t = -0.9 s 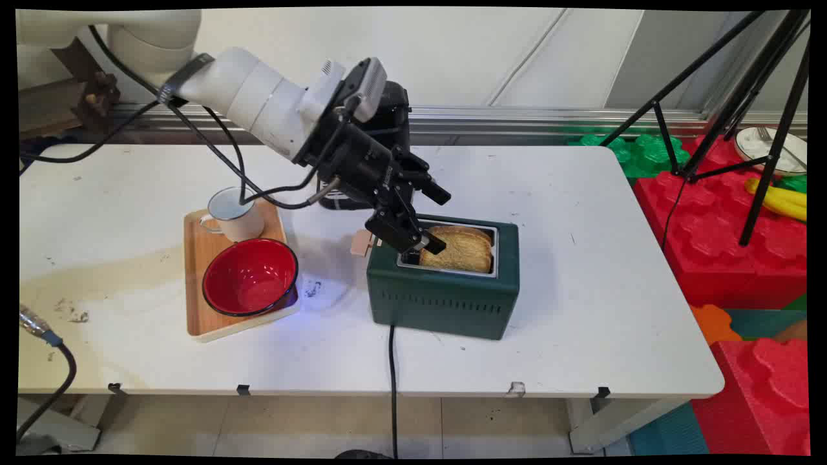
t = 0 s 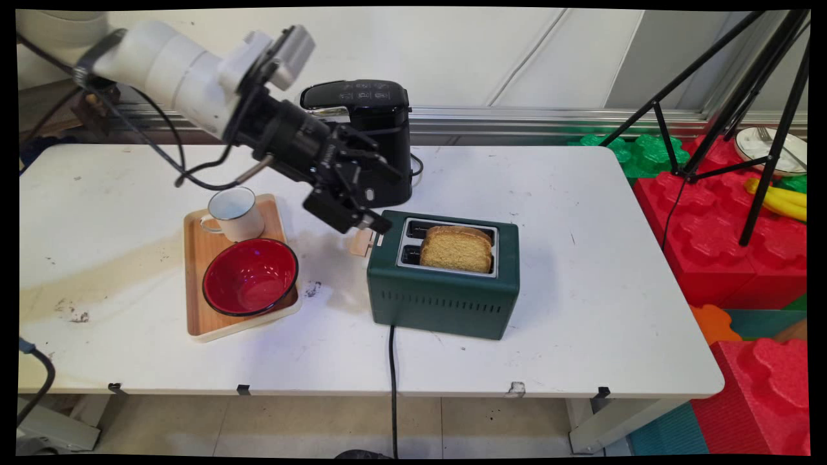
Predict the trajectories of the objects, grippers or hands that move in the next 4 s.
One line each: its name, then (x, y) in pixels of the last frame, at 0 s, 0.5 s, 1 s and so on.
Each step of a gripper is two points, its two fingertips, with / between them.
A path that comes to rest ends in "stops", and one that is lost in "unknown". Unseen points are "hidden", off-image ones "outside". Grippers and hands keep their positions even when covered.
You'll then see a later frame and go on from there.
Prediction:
beige toaster lever: (362, 243) (362, 243) (362, 243) (362, 243) (362, 243) (362, 243) (362, 248) (364, 257) (366, 262)
black robot gripper: (388, 226)/(397, 177) (356, 233)/(367, 186) (334, 240)/(347, 193) (333, 242)/(345, 198) (348, 230)/(352, 222) (360, 237)/(363, 230) (366, 244)/(368, 239) (366, 254)/(369, 249) (366, 260)/(370, 254)

